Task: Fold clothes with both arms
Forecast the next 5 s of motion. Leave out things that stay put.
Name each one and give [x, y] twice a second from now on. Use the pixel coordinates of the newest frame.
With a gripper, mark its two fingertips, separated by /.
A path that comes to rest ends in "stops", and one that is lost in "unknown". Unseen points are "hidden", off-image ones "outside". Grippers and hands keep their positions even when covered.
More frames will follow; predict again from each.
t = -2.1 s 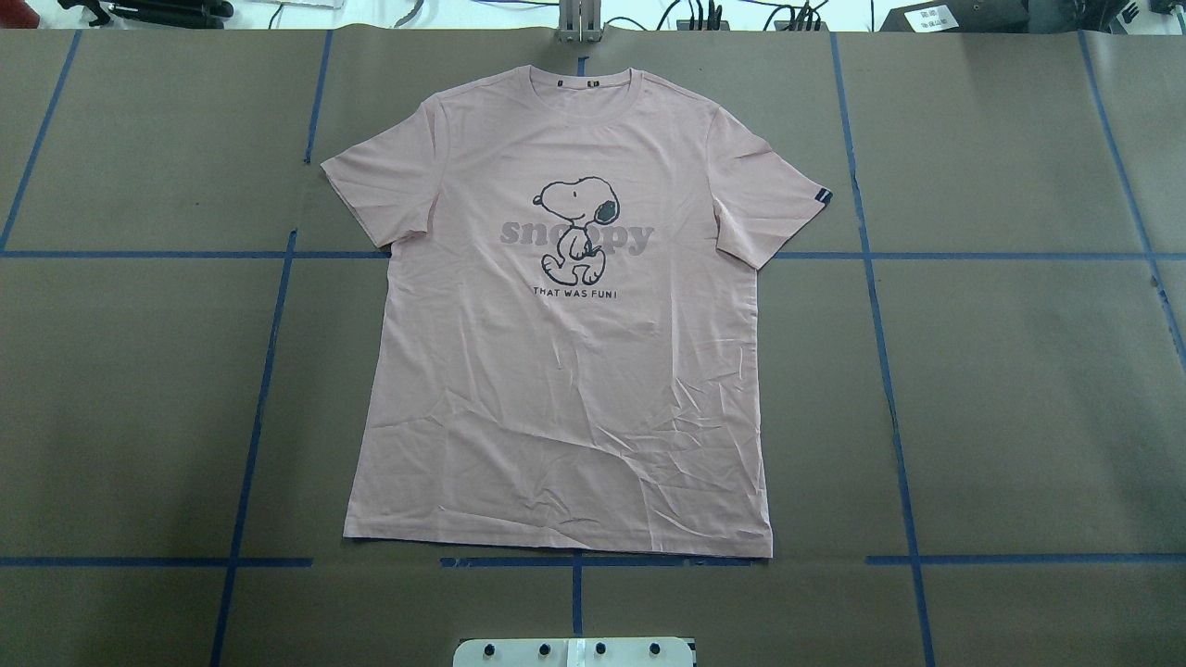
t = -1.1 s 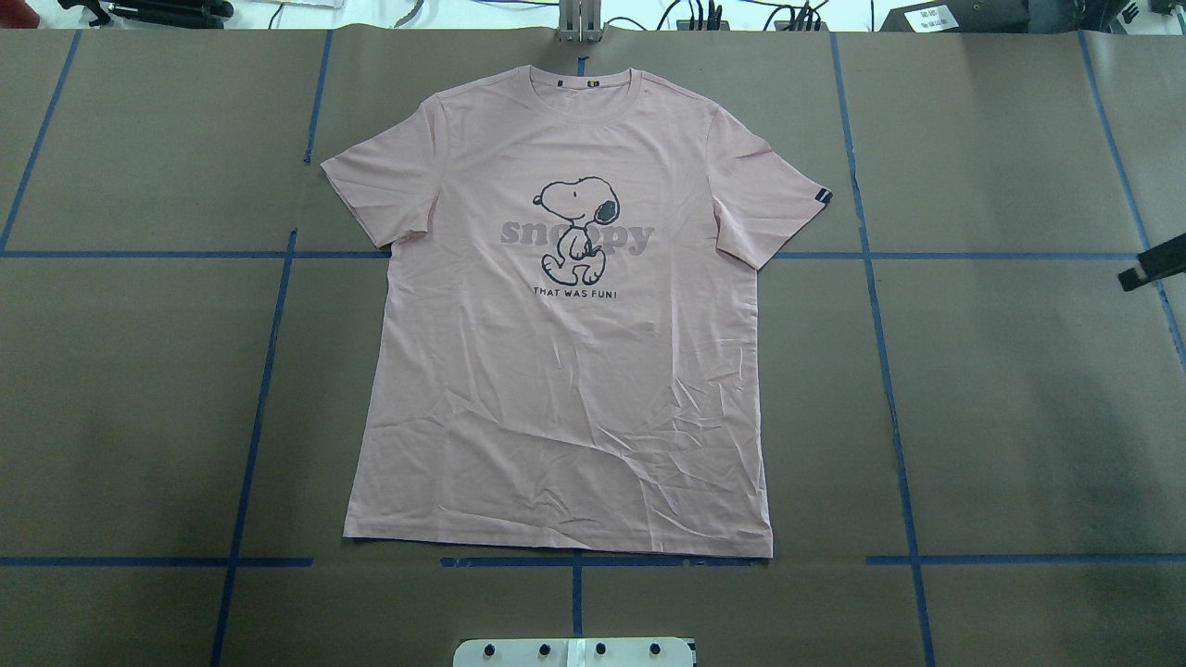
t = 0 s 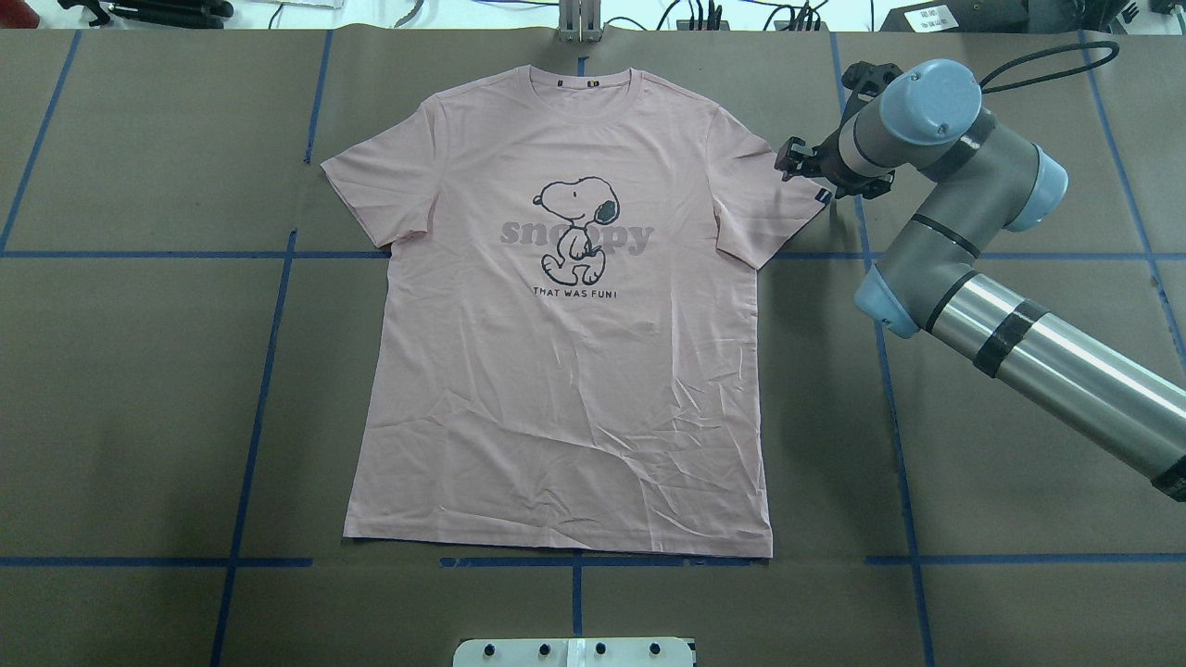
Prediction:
robot's left gripper: outside outside outside outside outside outside [189, 151]/[246, 152] [291, 150]/[345, 152] [311, 154]/[353, 156] [331, 166]/[354, 167] [357, 154]/[358, 154]
robot's right gripper: [787, 176]/[835, 192] [795, 180]/[836, 194] [802, 185]/[804, 186] [743, 165]/[745, 165] [689, 164]/[693, 165] [643, 159]/[687, 171] [694, 177]/[757, 198] [768, 201]/[831, 225] [782, 209]/[845, 234] [777, 211]/[839, 236] [773, 214]/[836, 239]

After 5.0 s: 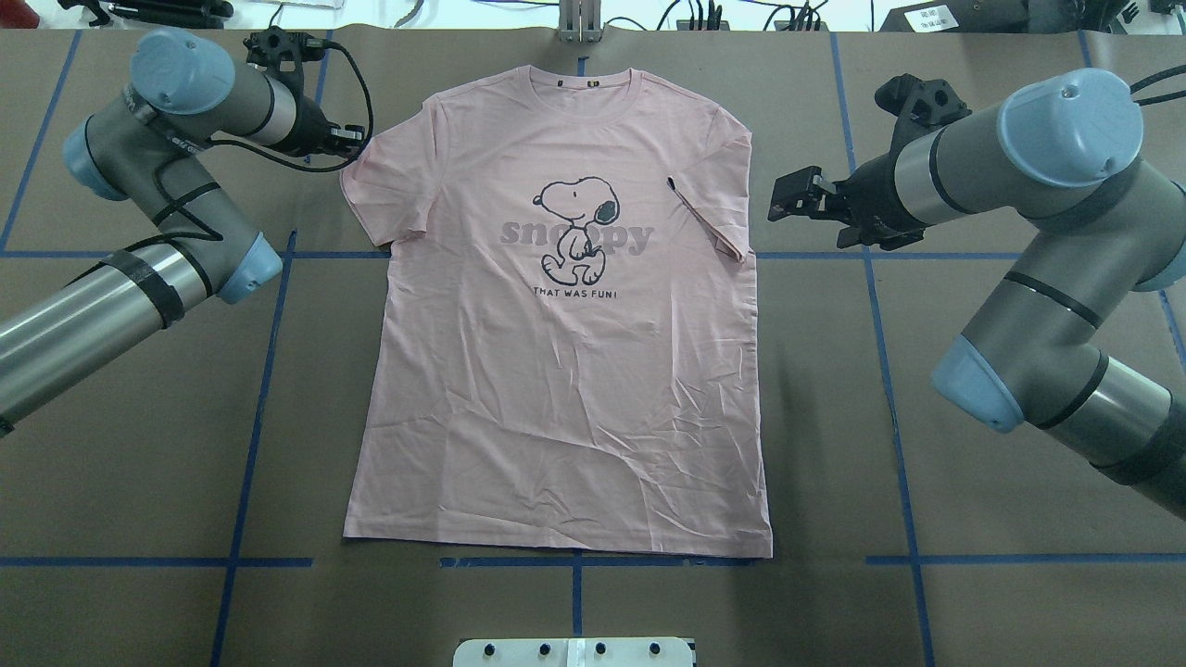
robot's left gripper: [357, 154]/[358, 154] [425, 142]/[426, 142] [457, 140]/[458, 140] [452, 139]/[467, 137] [420, 181]/[465, 171] [402, 238]/[451, 224] [405, 260]/[454, 245] [408, 266]/[459, 249] [410, 266]/[460, 249] [412, 271]/[463, 253] [413, 372]/[466, 349]
robot's right gripper: [773, 214]/[836, 239] [772, 215]/[835, 240] [773, 222]/[836, 246] [762, 227]/[825, 252] [719, 306]/[779, 340] [720, 440]/[780, 478] [715, 514]/[771, 560] [725, 530]/[777, 575] [737, 536]/[763, 559] [753, 546]/[753, 547] [748, 545]/[748, 545]

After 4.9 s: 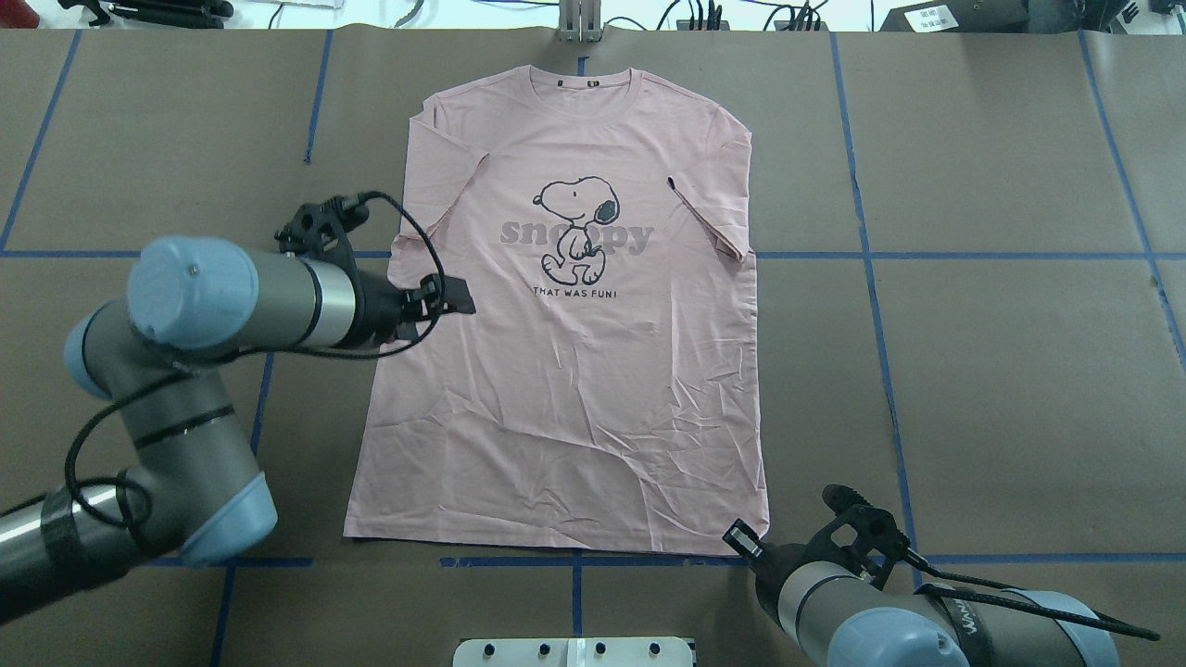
pink Snoopy T-shirt: [569, 317] [569, 317] [569, 317] [569, 317] [569, 317] [569, 317] [569, 317] [571, 339] [571, 387] [572, 340] [572, 293]
robot's left gripper: [419, 327]/[471, 303] [369, 477]/[425, 454] [335, 537]/[395, 512] [338, 547]/[393, 524] [336, 547]/[387, 526] [353, 539]/[372, 531] [365, 532]/[366, 531] [370, 559]/[371, 559] [368, 604]/[369, 603] [400, 462]/[401, 461] [357, 323]/[358, 323]
robot's right gripper: [749, 545]/[749, 545] [747, 546]/[747, 547] [745, 548]/[745, 548] [744, 550]/[745, 550] [744, 550]/[745, 550] [745, 551]/[745, 551] [747, 552]/[747, 552] [765, 583]/[766, 584] [796, 573]/[797, 574] [781, 404]/[781, 405] [778, 270]/[778, 271]

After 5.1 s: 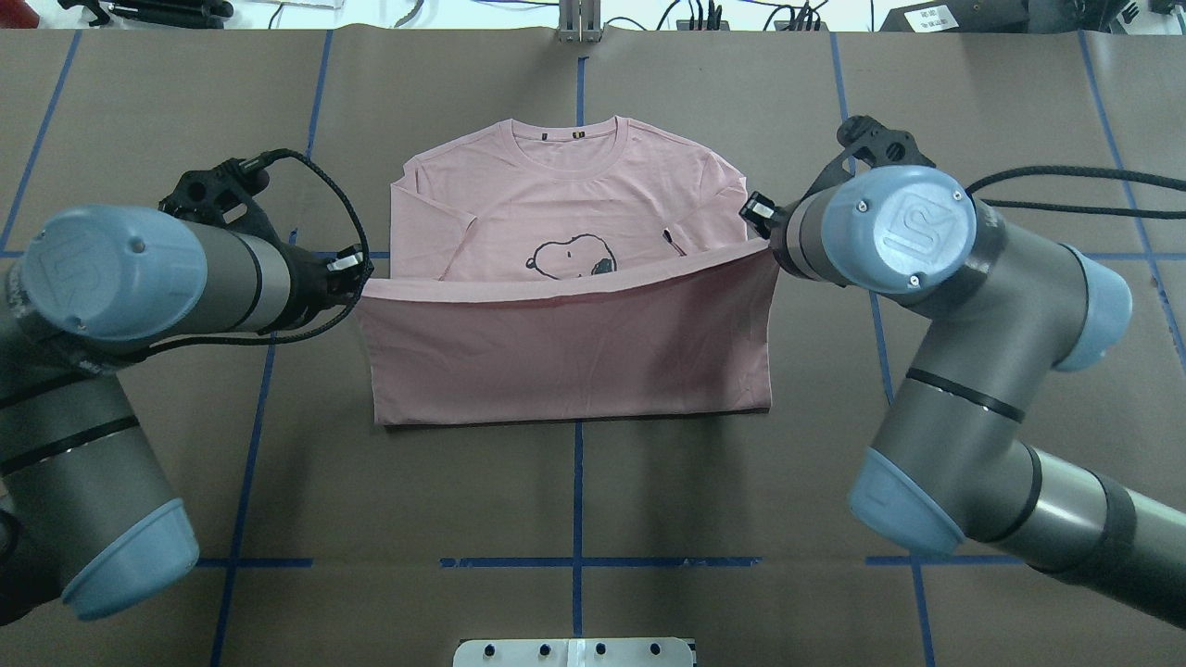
pink Snoopy T-shirt: [573, 280] [571, 262] [567, 248] stops
robot's left gripper: [352, 293]/[353, 292] [354, 203]/[355, 203] [360, 164]/[361, 164] [375, 159]/[376, 159] [389, 163]/[390, 162] [391, 166]/[393, 165] [392, 167]/[396, 164] [392, 172]/[399, 168] [395, 172]/[403, 167] [385, 177]/[394, 171] [388, 182]/[399, 175]
robot's right gripper: [777, 242]/[778, 242] [763, 161]/[763, 162] [750, 125]/[751, 125] [741, 138]/[741, 139] [730, 149]/[730, 149] [729, 146]/[729, 147] [732, 130]/[733, 130] [727, 135]/[728, 136] [712, 133]/[734, 146] [707, 258]/[739, 276] [725, 310]/[768, 335]

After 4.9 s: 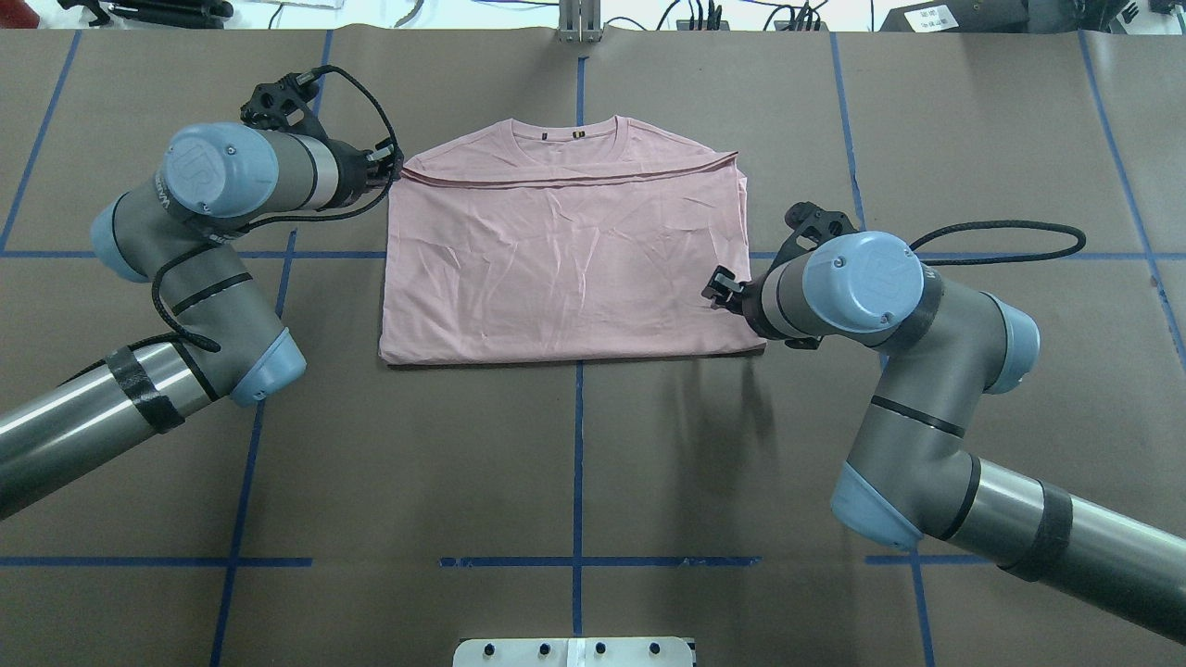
pink Snoopy T-shirt: [569, 250] [569, 250] [573, 255] [589, 272] [605, 290] [637, 348] [675, 424] [697, 467] stops
robot's left gripper: [386, 180]/[397, 174] [390, 183]/[401, 176] [389, 183]/[400, 176] [388, 181]/[400, 174] [391, 178]/[403, 170] [398, 174]/[409, 166] [445, 200]/[456, 191] [468, 263]/[482, 252] [457, 413]/[493, 390] [462, 467]/[501, 446] [461, 470]/[498, 451]
robot's right gripper: [718, 303]/[760, 327] [731, 322]/[773, 346] [735, 333]/[772, 354] [755, 345]/[756, 345] [779, 389]/[780, 390] [818, 581]/[820, 582] outside [747, 632]/outside [745, 385]/[808, 431] [741, 323]/[803, 368] [745, 325]/[806, 369]

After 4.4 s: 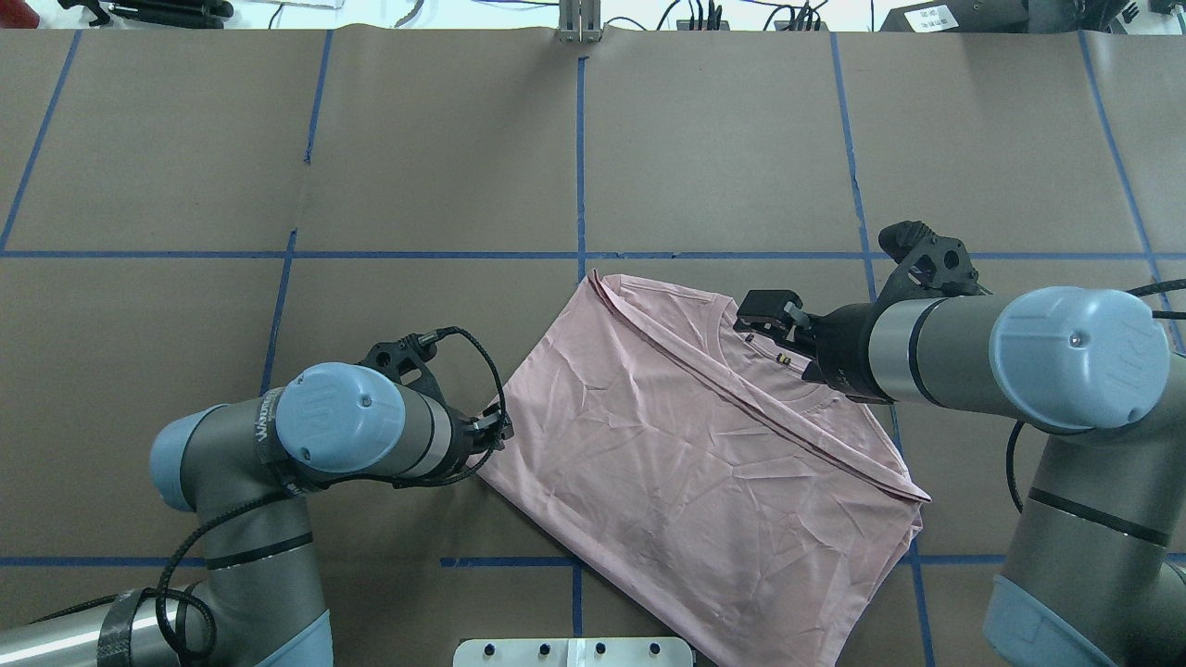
pink Snoopy T-shirt: [697, 467] [697, 467] [697, 467] [697, 467] [694, 459] [653, 419] [543, 308] stops
robot's left gripper: [462, 459]/[500, 438] [461, 472]/[499, 452] [459, 463]/[494, 446] [462, 456]/[486, 444] [460, 411]/[461, 410] [445, 301]/[446, 301] [414, 138]/[416, 138] [438, 139]/[462, 127] [438, 164]/[462, 150] [441, 175]/[464, 161] [432, 182]/[457, 168]
robot's right gripper: [741, 324]/[803, 369] [745, 325]/[806, 369] [745, 324]/[807, 368] [745, 323]/[807, 366] [744, 323]/[805, 367] [744, 323]/[805, 366] [744, 323]/[805, 367] [678, 375]/[741, 412] [618, 396]/[675, 434] [624, 401]/[670, 433] [633, 408]/[655, 423]

